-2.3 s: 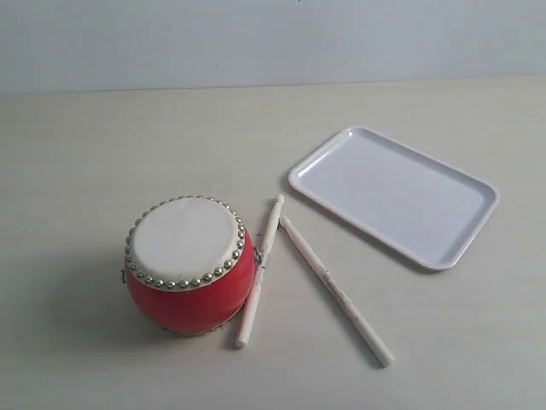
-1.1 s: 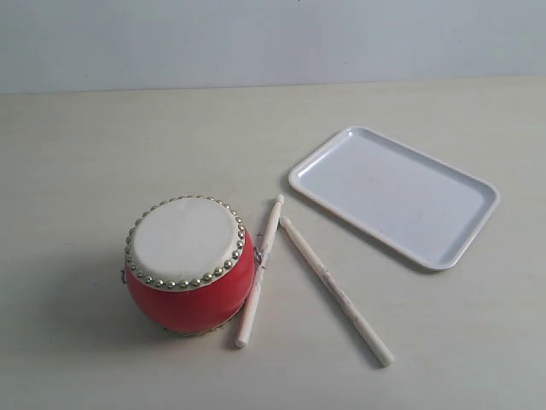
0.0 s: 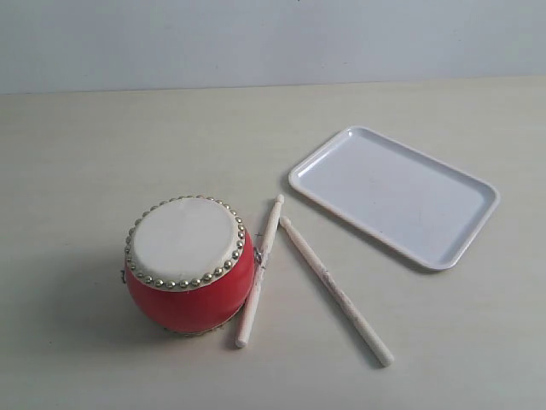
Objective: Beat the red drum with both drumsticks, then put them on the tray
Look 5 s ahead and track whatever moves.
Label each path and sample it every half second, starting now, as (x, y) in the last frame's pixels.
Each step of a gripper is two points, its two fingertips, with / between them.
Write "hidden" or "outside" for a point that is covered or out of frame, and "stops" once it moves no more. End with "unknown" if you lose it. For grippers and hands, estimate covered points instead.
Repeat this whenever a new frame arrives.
red drum: (189, 265) (189, 265) (189, 265) (189, 265) (184, 255) (177, 249) (167, 244) (157, 241) (147, 239) (133, 239) (120, 242)
wooden drumstick: (260, 271) (260, 271) (260, 271) (260, 271) (260, 271) (260, 271) (259, 271) (254, 270) (251, 269) (242, 268) (235, 269)
robot's left gripper: outside (185, 202)/(186, 202) (277, 320)/(278, 320) (282, 329)/(282, 330) (260, 296)/(260, 296) (267, 264)/(273, 285) (271, 248)/(282, 276) (258, 251)/(270, 278) (244, 245)/(267, 280) (229, 247)/(255, 280) (231, 264)/(243, 277)

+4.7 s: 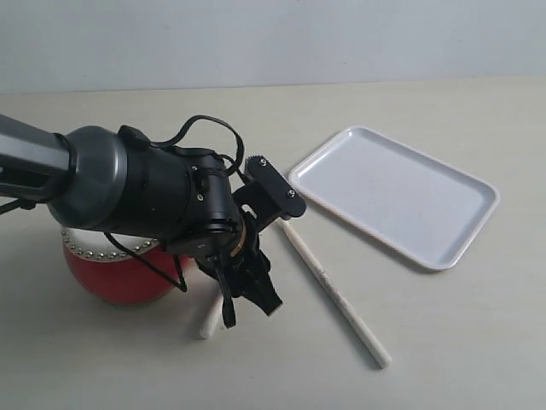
red drum: (127, 240) (116, 243) (110, 245) stops
wooden drumstick: (237, 267) (234, 270) (242, 263) (248, 252) (258, 168) (213, 130) (148, 151) (121, 220) (104, 234) (110, 242) (113, 243)
wooden drumstick: (334, 292) (340, 290) (349, 287) (373, 278) stops
robot's left gripper: (225, 250)/(250, 280) (229, 266)/(242, 278) (239, 262)/(250, 271) (244, 251)/(255, 259) (247, 172)/(260, 180) (193, 144)/(209, 154) (128, 175)/(142, 188) (107, 235)/(120, 247) (91, 246)/(105, 254) (97, 257)/(110, 266) (101, 257)/(114, 265)
robot's right gripper: outside outside outside outside outside outside outside outside (416, 189)/(416, 188) (344, 264)/(366, 254) (351, 282)/(377, 271)

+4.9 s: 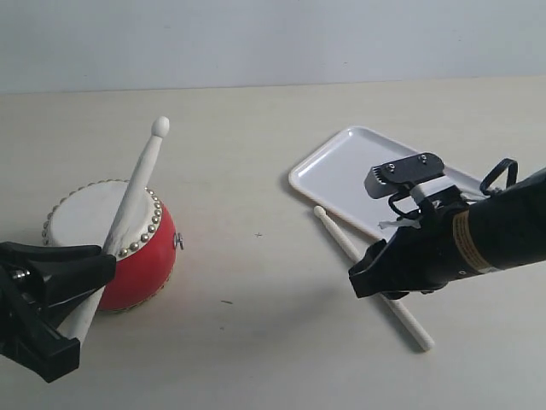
wooden drumstick: (113, 243) (113, 243) (113, 243) (113, 243) (113, 243) (94, 231) (69, 210) (63, 186) (68, 179) (59, 193) (38, 233)
wooden drumstick: (373, 278) (373, 278) (366, 280) (366, 284) (365, 271) (309, 229) (233, 163) (211, 48) (235, 50) (253, 144) (240, 170)
robot's left gripper: (101, 257)/(114, 266) (101, 256)/(114, 265) (101, 256)/(114, 265) (101, 256)/(114, 265) (101, 256)/(114, 265) (99, 252)/(112, 260) (55, 209)/(71, 216) (49, 198)/(66, 204) (53, 192)/(70, 198) (44, 204)/(61, 211) outside/(7, 243)
robot's right gripper: (350, 280)/(376, 268) (363, 279)/(389, 268) (360, 286)/(374, 280) (349, 288)/(359, 283) (346, 259)/(356, 254) (312, 238)/(321, 231) (213, 169)/(223, 159) (170, 37)/(182, 24) (194, 53)/(204, 31) (228, 162)/(241, 147) (216, 198)/(226, 183)

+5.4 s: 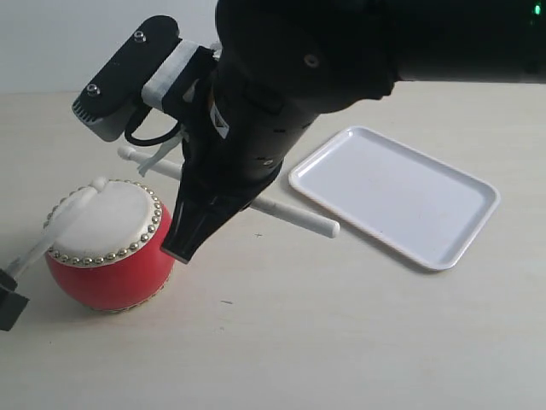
wooden drumstick: (21, 265) (23, 263) (31, 243) (27, 265) (40, 273) (41, 264) (15, 215) (39, 266) (20, 214) (19, 149) (117, 153)
wooden drumstick: (229, 191) (234, 194) (240, 198) (242, 189) (224, 168) (213, 173) (221, 244) (203, 188) (207, 203) (226, 236) (295, 141)
robot's left gripper: outside/(8, 294) (5, 283)/(23, 292) (6, 257)/(23, 266) (2, 280)/(20, 289) outside (17, 308)/(34, 316) outside (17, 316)/(34, 325) outside outside (117, 136)/(133, 141)
robot's right gripper: (209, 203)/(218, 188) (215, 194)/(224, 179) (220, 208)/(228, 193) (223, 199)/(232, 185) (220, 256)/(227, 242) (197, 178)/(207, 162) (218, 269)/(225, 256) (185, 185)/(195, 170) (191, 213)/(201, 199) (214, 278)/(222, 265) (254, 111)/(265, 95)

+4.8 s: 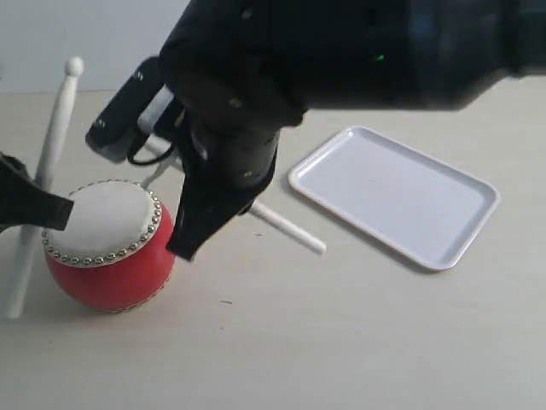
wooden drumstick: (44, 188) (228, 101) (284, 117) (329, 133) (334, 148) (341, 166) (343, 170) (341, 169) (337, 173) (333, 174) (330, 175)
wooden drumstick: (234, 196) (386, 60) (403, 96) (417, 131) (418, 163) (413, 188) (408, 196) (406, 195) (404, 192) (405, 192) (409, 186)
robot's left gripper: (19, 207)/(37, 213) (222, 120)/(237, 125) (295, 100)/(309, 105) (322, 150)/(333, 157) (333, 159)/(343, 166) (340, 174)/(349, 179) (337, 175)/(345, 181) (332, 175)/(342, 182) (324, 177)/(350, 195) (327, 161)/(353, 179) (335, 120)/(364, 138)
robot's right gripper: (222, 217)/(230, 203) (353, 56)/(367, 43) (393, 90)/(407, 80) (405, 152)/(416, 144) (411, 173)/(422, 166) (401, 193)/(410, 186) (397, 202)/(406, 196) (393, 206)/(406, 196) (392, 209)/(410, 195) (388, 195)/(407, 182) (387, 149)/(409, 137)

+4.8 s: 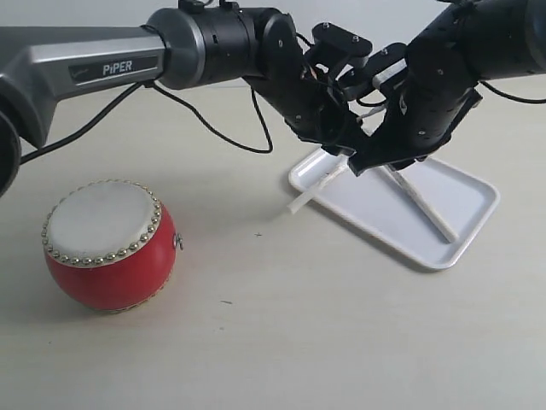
robot's left gripper: (331, 134)/(359, 152) (336, 106)/(365, 123) (349, 20)/(350, 20) outside (12, 57)/(13, 58) outside outside (8, 314)/(8, 314) (10, 319)/(11, 319) (27, 357)/(27, 358) outside
robot's right gripper: (386, 166)/(408, 153) (389, 133)/(408, 123) (404, 23)/(405, 23) outside outside outside (537, 249)/(537, 249) (522, 266)/(522, 266) stops

